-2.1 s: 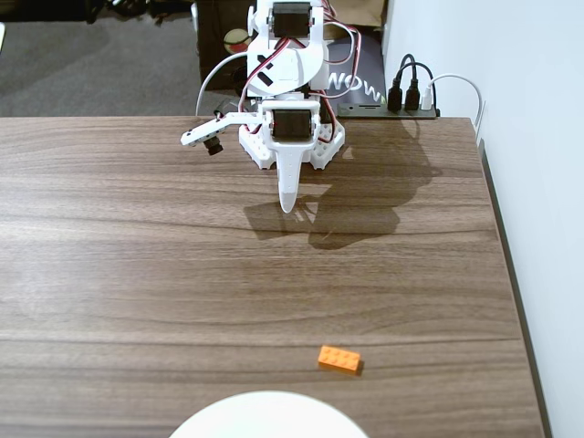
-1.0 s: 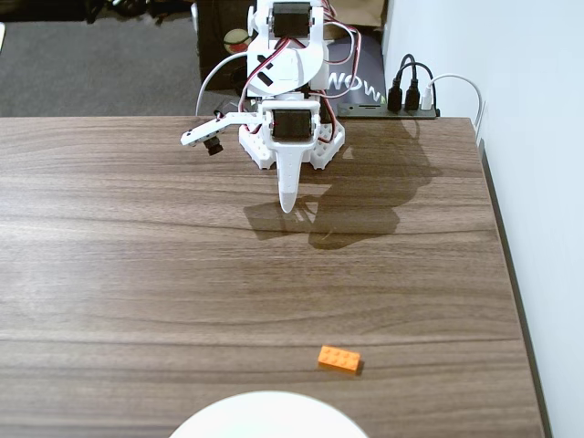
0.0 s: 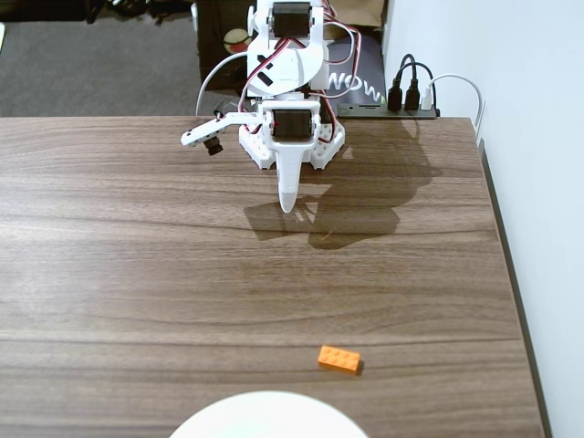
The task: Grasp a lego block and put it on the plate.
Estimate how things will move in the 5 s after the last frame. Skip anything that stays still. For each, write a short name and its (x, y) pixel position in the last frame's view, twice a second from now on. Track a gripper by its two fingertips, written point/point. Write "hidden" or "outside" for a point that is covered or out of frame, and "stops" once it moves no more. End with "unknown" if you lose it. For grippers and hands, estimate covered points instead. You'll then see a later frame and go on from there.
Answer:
gripper: (287, 211)/(287, 211) (291, 211)/(291, 211) (285, 219)/(285, 219) (278, 224)/(278, 224) (269, 241)/(269, 241) (274, 264)/(274, 264) (294, 288)/(294, 289) (300, 293)/(300, 293) (317, 301)/(317, 301) (322, 316)/(315, 328) (325, 329)/(317, 350)

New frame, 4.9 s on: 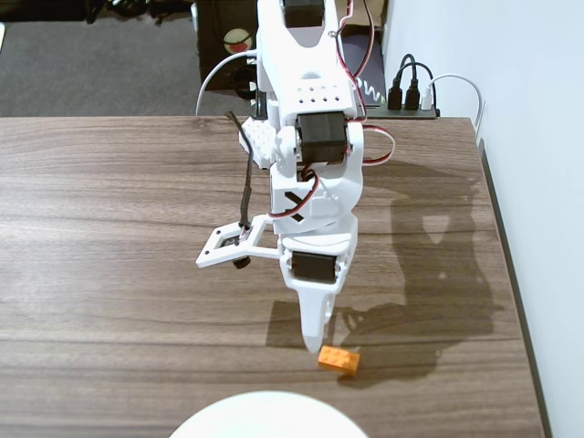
gripper: (325, 327)/(317, 346) (334, 341)/(328, 362) (333, 354)/(329, 375) (336, 354)/(334, 376) (341, 352)/(339, 374) (341, 359)/(343, 386) (341, 359)/(345, 396) (343, 353)/(347, 393) (344, 361)/(347, 402) (344, 361)/(345, 384) (344, 361)/(344, 371)

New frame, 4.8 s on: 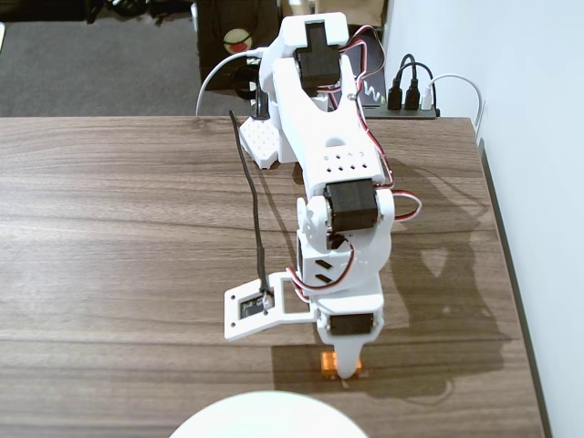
orange lego block: (341, 364) (329, 355) (317, 347) (306, 349) (298, 367) (284, 394) (264, 425) hidden hidden hidden hidden
gripper: (344, 361)/(345, 373) (343, 360)/(344, 370) (331, 346)/(337, 356) (310, 344)/(323, 348) (300, 365)/(315, 366) (262, 398)/(278, 399) (256, 429)/(270, 431) (257, 432)/(285, 435) (273, 415)/(301, 419) (298, 333)/(298, 333) (299, 256)/(299, 256)

